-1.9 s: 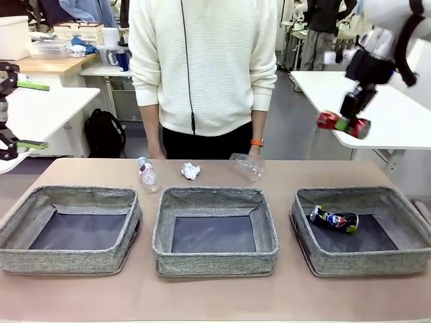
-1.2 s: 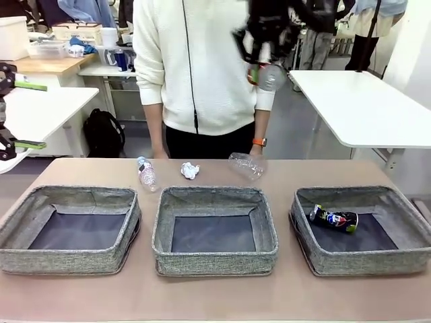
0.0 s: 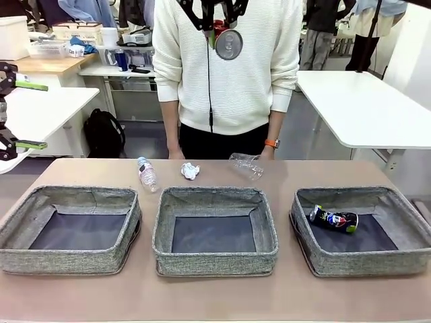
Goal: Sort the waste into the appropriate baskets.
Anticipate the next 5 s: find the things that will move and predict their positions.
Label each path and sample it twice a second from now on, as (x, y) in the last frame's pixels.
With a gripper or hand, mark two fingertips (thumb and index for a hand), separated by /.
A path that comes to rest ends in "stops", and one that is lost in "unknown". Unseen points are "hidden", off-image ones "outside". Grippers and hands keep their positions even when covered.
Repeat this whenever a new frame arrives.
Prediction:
crushed red can: (225, 40) (225, 40) (225, 40) (225, 40) (225, 39) (225, 39) (249, 56) (308, 101) (351, 160) (357, 179) (345, 225)
hand on the right: (259, 167)/(263, 177) (258, 167)/(262, 177) (257, 161)/(262, 171) (262, 156)/(271, 167) (276, 151)/(294, 164) (290, 146)/(316, 162) (299, 143)/(330, 160) stops
robot's right gripper: (230, 43)/(216, 48) (230, 43)/(216, 48) (230, 43)/(216, 48) (230, 43)/(216, 48) (230, 43)/(216, 48) (230, 43)/(216, 48) (238, 40)/(224, 44) (311, 82)/(298, 84) (357, 166)/(346, 168) (361, 181)/(350, 183) (373, 175)/(341, 178)

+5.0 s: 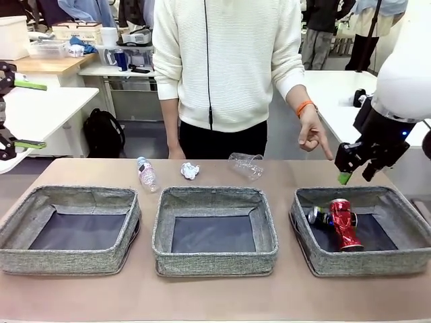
crushed red can: (345, 225) (334, 231) stops
hand on the left: (185, 168)/(180, 177) (185, 168)/(179, 177) (180, 168)/(174, 177) (175, 168)/(170, 177) (171, 168)/(166, 177) (172, 168)/(167, 177) (182, 168)/(176, 176) (180, 140)/(166, 151) (178, 136)/(157, 149) stops
hand on the right: (301, 143)/(331, 159) (300, 143)/(331, 159) (270, 129)/(271, 137) (262, 143)/(265, 151) (255, 157)/(258, 166) (252, 165)/(256, 175) (257, 166)/(261, 176) stops
robot's left gripper: (43, 91)/(42, 143) (43, 91)/(42, 143) (43, 91)/(42, 143) (43, 91)/(42, 143) (44, 91)/(42, 143) (44, 91)/(42, 143) (44, 91)/(42, 143) (44, 91)/(42, 143) (44, 91)/(42, 143) (45, 92)/(43, 144) (130, 101)/(105, 131)
robot's right gripper: (373, 175)/(341, 178) (374, 171)/(338, 174) (335, 124)/(306, 104) (328, 116)/(318, 72) (321, 103)/(310, 59) stops

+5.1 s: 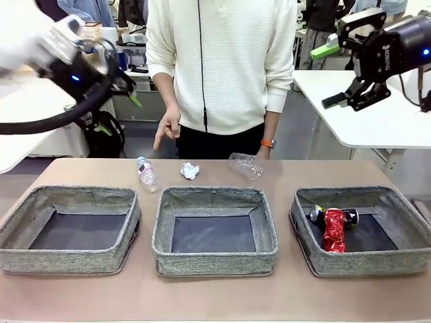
plastic bottle with pink label and blue cap: (147, 174) (147, 174) (147, 174) (147, 174) (147, 174) (147, 174) (147, 174) (148, 174) (146, 173) (133, 164) (121, 155)
hand on the left: (178, 137)/(156, 149) (178, 137)/(156, 149) (178, 137)/(156, 149) (178, 137)/(156, 149) (178, 137)/(155, 149) (178, 137)/(156, 149) (179, 138)/(157, 149) (180, 138)/(159, 150) (181, 140)/(160, 152) (177, 148)/(161, 159) (174, 157)/(162, 167)
robot's left gripper: (138, 106)/(111, 131) (141, 113)/(112, 133) (141, 113)/(112, 133) (143, 121)/(113, 136) (156, 144)/(128, 151) (161, 163)/(134, 168) (159, 174)/(133, 179) (156, 176)/(141, 180) (155, 177)/(141, 180) (150, 176)/(144, 177) (145, 156)/(139, 158)

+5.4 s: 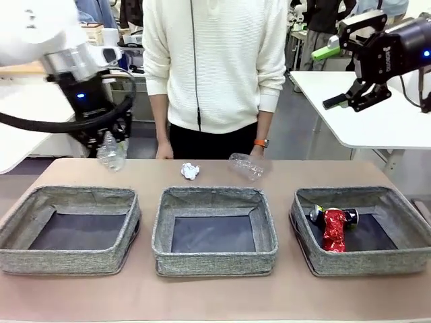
plastic bottle with pink label and blue cap: (111, 148) (106, 156) (129, 132) (186, 95) (218, 55) (231, 35) (236, 31) (236, 32) (236, 35) (236, 51) (236, 67)
hand on the left: (172, 164)/(163, 173) (170, 168)/(165, 176) (169, 168)/(164, 177) (180, 168)/(175, 177) (187, 167)/(182, 176) (190, 166)/(184, 175) (191, 165)/(185, 174) (196, 158)/(190, 168) (217, 133)/(210, 145) (218, 137)/(208, 151) (219, 141)/(207, 157)
hand on the right: (249, 166)/(254, 176) (249, 165)/(253, 174) (250, 166)/(255, 176) (255, 167)/(259, 176) (259, 167)/(264, 176) stops
robot's left gripper: (124, 153)/(115, 156) (117, 159)/(108, 161) (140, 138)/(129, 140) (202, 103)/(189, 106) (217, 65)/(204, 68) (241, 44)/(227, 46) stops
robot's right gripper: (323, 104)/(312, 60) (323, 105)/(312, 61) (325, 104)/(314, 60) (401, 98)/(402, 45) (381, 100)/(378, 49) stops

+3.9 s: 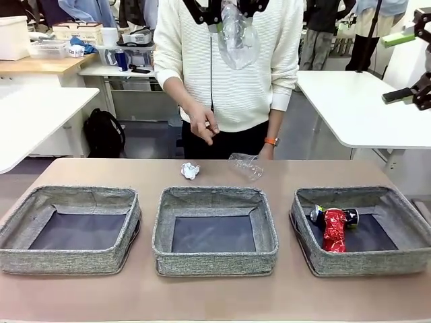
plastic bottle with pink label and blue cap: (236, 32) (236, 48) (236, 64) (232, 96) (213, 184) (211, 207) (214, 203) (215, 216) (217, 230) (219, 232) (220, 233)
hand on the left: (217, 132)/(211, 144) (218, 136)/(209, 150) (219, 141)/(207, 156) (220, 144)/(205, 161) outside outside outside outside outside outside outside
hand on the right: (259, 165)/(263, 174) (259, 165)/(263, 175) (260, 165)/(264, 175) (261, 166)/(265, 175) (261, 166)/(265, 175) (262, 166)/(266, 175) (262, 166)/(266, 176) (259, 166)/(263, 175) (257, 165)/(261, 174) (253, 164)/(257, 174) (248, 164)/(252, 173)
robot's left gripper: (239, 43)/(225, 45) (239, 43)/(226, 45) (240, 43)/(226, 46) (237, 96)/(225, 97) (216, 190)/(206, 189) (222, 205)/(212, 205) (235, 196)/(197, 197) (234, 195)/(198, 195) (233, 189)/(193, 191) (222, 151)/(182, 163) (222, 151)/(182, 163)

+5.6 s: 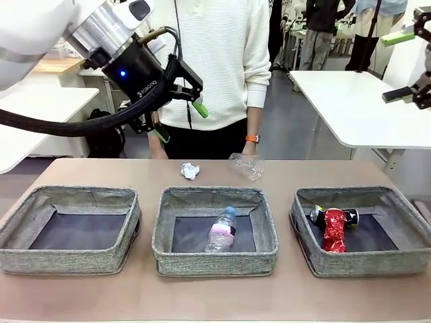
hand on the left: (168, 167)/(162, 176) (174, 166)/(167, 175) (178, 166)/(172, 175) (181, 166)/(175, 175) (182, 166)/(176, 175) (185, 161)/(179, 171) (192, 148)/(186, 160) (200, 133)/(193, 150) stops
hand on the right: (242, 163)/(246, 172) (245, 162)/(250, 172) (248, 163)/(253, 172) (251, 164)/(255, 174) (253, 166)/(257, 175) stops
robot's left gripper: (205, 114)/(170, 137) (191, 78)/(168, 114) (57, 10)/(72, 69) (21, 76)/(39, 126) (12, 66)/(33, 117) (12, 66)/(33, 117) (12, 66)/(33, 117) (12, 66)/(33, 117) (12, 66)/(33, 117) (69, 65)/(63, 110) (172, 104)/(137, 116)

